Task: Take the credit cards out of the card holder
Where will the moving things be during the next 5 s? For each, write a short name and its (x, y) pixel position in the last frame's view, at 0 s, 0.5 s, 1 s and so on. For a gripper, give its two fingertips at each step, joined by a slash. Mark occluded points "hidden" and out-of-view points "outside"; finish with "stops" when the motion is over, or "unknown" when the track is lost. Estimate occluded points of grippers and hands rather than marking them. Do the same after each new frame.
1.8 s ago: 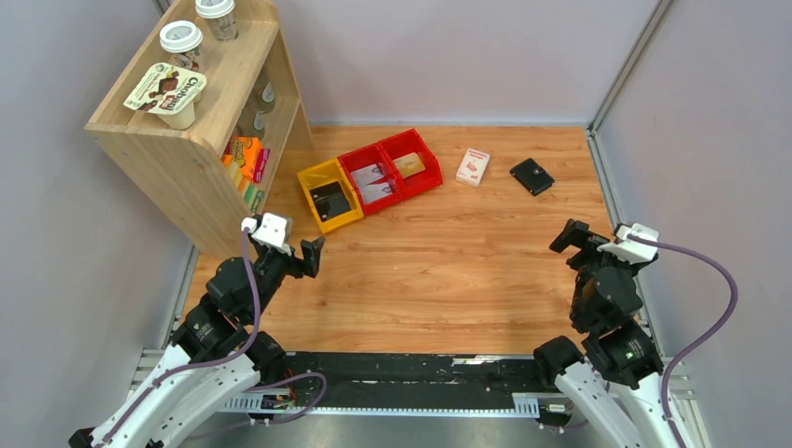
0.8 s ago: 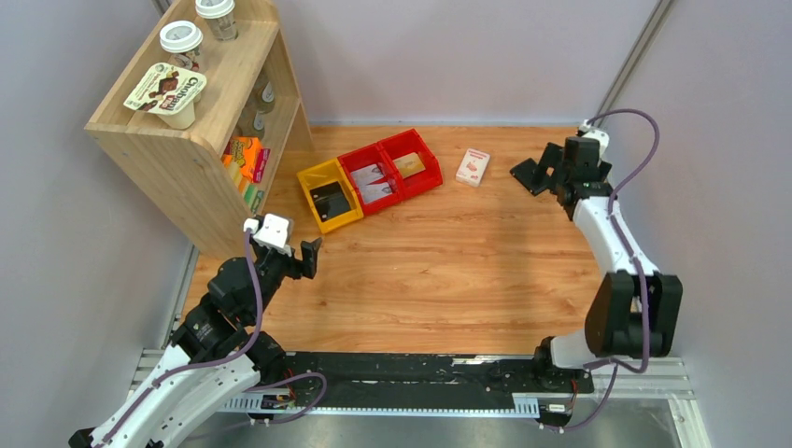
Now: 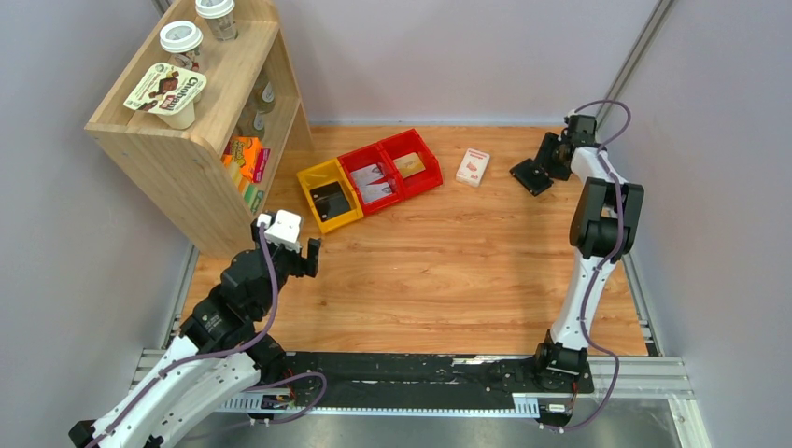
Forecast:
black card holder: (532, 176) (511, 197) (479, 233) (454, 261) (449, 264) (444, 266) (434, 269) (428, 271) stops
robot's left gripper: (285, 228)/(320, 240) (280, 229)/(316, 240) (286, 231)/(320, 243) (317, 231)/(349, 242) (345, 247)/(371, 247) (367, 250)/(388, 246) (379, 261)/(398, 257) (392, 266)/(410, 261) (404, 269)/(419, 264) (408, 269)/(416, 266) (411, 268)/(413, 267)
robot's right gripper: (533, 167)/(548, 173) (519, 182)/(531, 185) (469, 242)/(488, 243) (451, 248)/(475, 248) (440, 270)/(462, 269) (444, 262)/(460, 260) (431, 269)/(443, 267) (430, 262)/(446, 260) (429, 265)/(443, 263) stops

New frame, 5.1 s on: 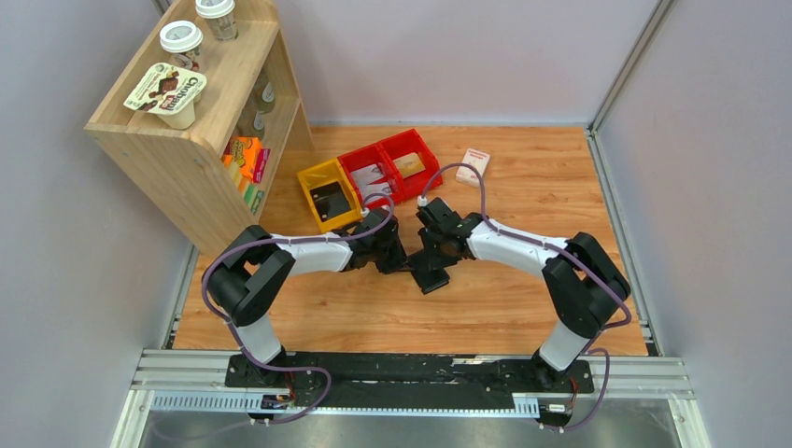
robot's left gripper: (411, 268)/(413, 267) (410, 266)/(412, 266) (410, 266)/(411, 266) (410, 266)/(411, 265) (410, 266)/(411, 265) (410, 265)/(411, 265) (407, 260)/(409, 260) (399, 257)/(404, 256) (393, 260)/(398, 259) (380, 258)/(395, 256) (376, 262)/(393, 259)
robot's right gripper: (432, 267)/(436, 266) (432, 266)/(433, 267) (426, 259)/(437, 257) (426, 265)/(435, 261) (428, 265)/(435, 262) (433, 261)/(433, 261) (451, 264)/(467, 265) (437, 259)/(452, 261) (438, 255)/(444, 256) (436, 247)/(436, 247) (428, 247)/(428, 247)

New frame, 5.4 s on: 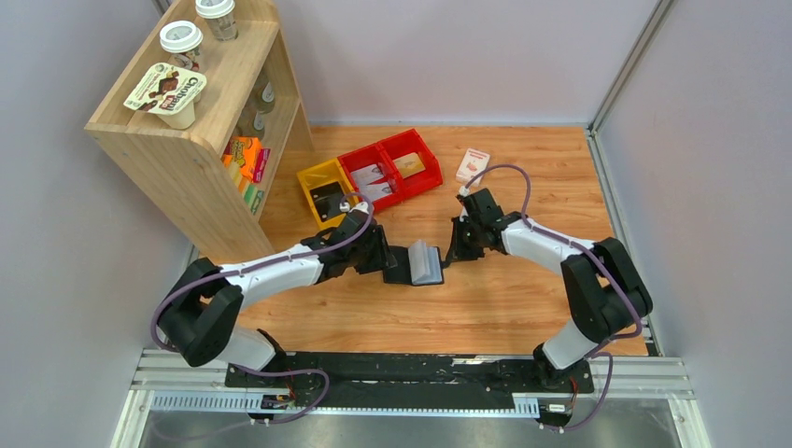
robot's right gripper: (447, 259)/(447, 259) (445, 260)/(455, 260) (430, 242)/(448, 242) (409, 261)/(426, 261) (391, 264)/(400, 264) (391, 272)/(401, 273) (400, 273)/(400, 273) (410, 251)/(426, 251) (413, 260)/(432, 259) (411, 261)/(429, 260) (396, 260)/(407, 260)

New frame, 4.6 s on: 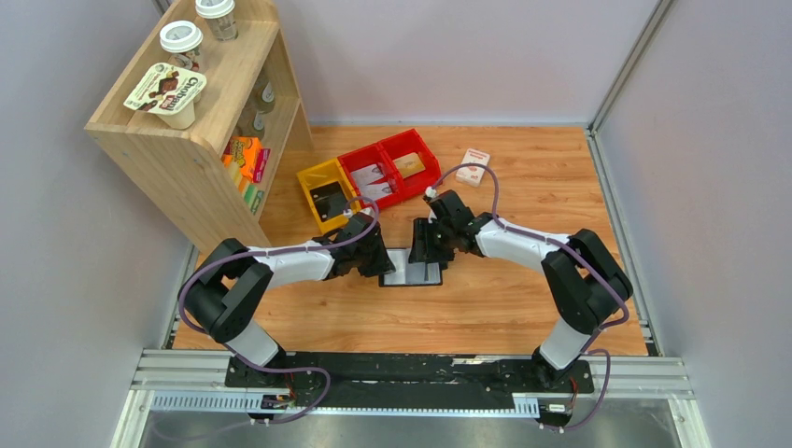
robot's right gripper: (410, 261)/(424, 261) (390, 261)/(402, 261) (384, 270)/(398, 272) (400, 255)/(406, 255) (414, 255)/(430, 255) (415, 262)/(431, 261) (406, 261)/(417, 261) (410, 258)/(428, 257) (403, 247)/(425, 243) (405, 253)/(427, 247) (404, 254)/(423, 249)

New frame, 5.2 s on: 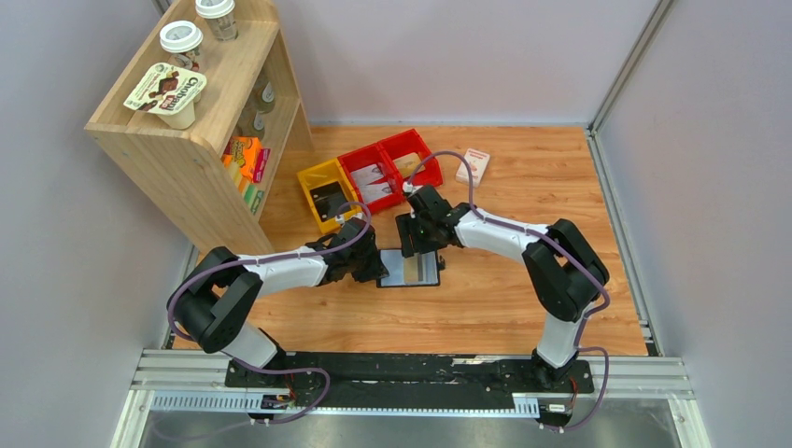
gold credit card: (413, 266) (405, 266) (400, 266) (397, 266) (400, 266) (400, 264) (401, 263) (404, 263) (407, 263) stops
robot's left gripper: (384, 274)/(388, 272) (384, 274)/(388, 272) (376, 274)/(380, 273) (381, 262)/(385, 260) (386, 267)/(389, 265) (386, 267)/(389, 265) (386, 267)/(389, 266) (387, 266)/(387, 266) (389, 262)/(393, 260) (400, 258)/(402, 257) (398, 260)/(398, 260)
robot's right gripper: (403, 254)/(422, 249) (388, 250)/(405, 246) (382, 263)/(399, 262) (396, 260)/(410, 262) (397, 260)/(410, 262) (402, 263)/(405, 263) (401, 261)/(401, 261) (413, 259)/(413, 259) stops

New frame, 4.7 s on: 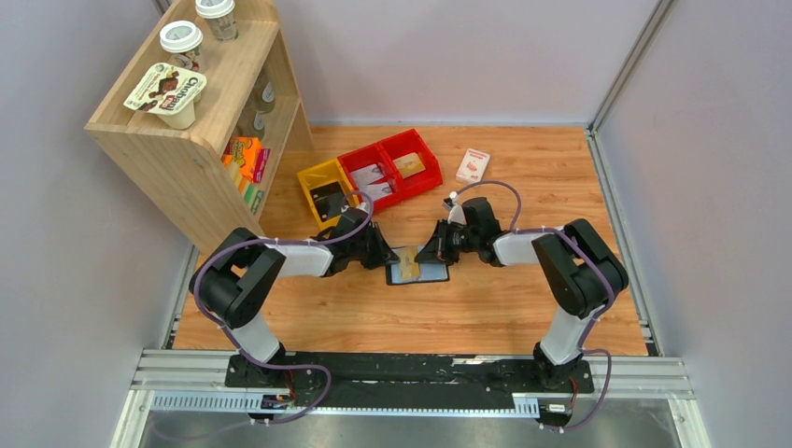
gold credit card: (410, 262) (412, 262) (412, 262) (423, 258) (431, 233) (424, 188) (413, 160) (408, 160) stops
robot's left gripper: (399, 259)/(399, 259) (398, 260)/(398, 260) (399, 259)/(399, 259) (399, 259)/(399, 259) (384, 234)/(396, 231) (314, 196)/(344, 202) (279, 202)/(313, 205) (278, 202)/(311, 205) (278, 201)/(311, 205) (294, 206)/(326, 211) (335, 225)/(364, 229)
robot's right gripper: (415, 259)/(415, 259) (422, 258)/(422, 258) (418, 259)/(420, 260) (432, 255)/(432, 255) (438, 233)/(438, 233) (434, 178)/(434, 178) (420, 157)/(420, 157) (410, 158)/(410, 158) (408, 156)/(416, 170) (414, 159)/(434, 173) (428, 231)/(456, 234)

